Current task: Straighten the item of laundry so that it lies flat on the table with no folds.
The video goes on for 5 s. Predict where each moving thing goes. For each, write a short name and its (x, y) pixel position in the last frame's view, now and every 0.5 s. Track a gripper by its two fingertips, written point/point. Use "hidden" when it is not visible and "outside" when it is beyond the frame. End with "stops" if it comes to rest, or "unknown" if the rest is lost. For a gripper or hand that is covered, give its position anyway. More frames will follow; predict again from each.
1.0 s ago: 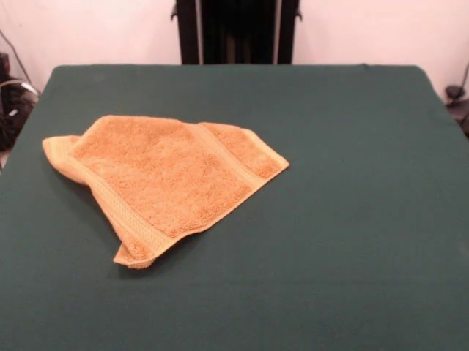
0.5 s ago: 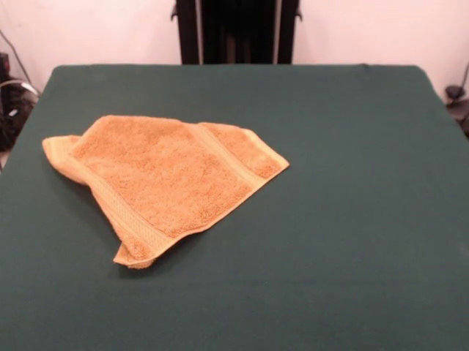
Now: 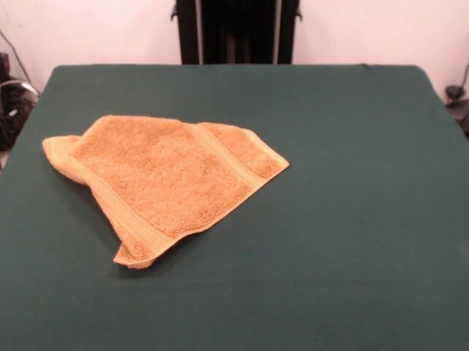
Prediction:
gripper: outside outside outside (10, 16)/outside (74, 50)/(58, 47) (107, 71)/(90, 70) (123, 86)/(105, 85) (141, 97)/(122, 96) (149, 98)/(128, 98) (133, 83)/(109, 83) (109, 82)/(86, 82)

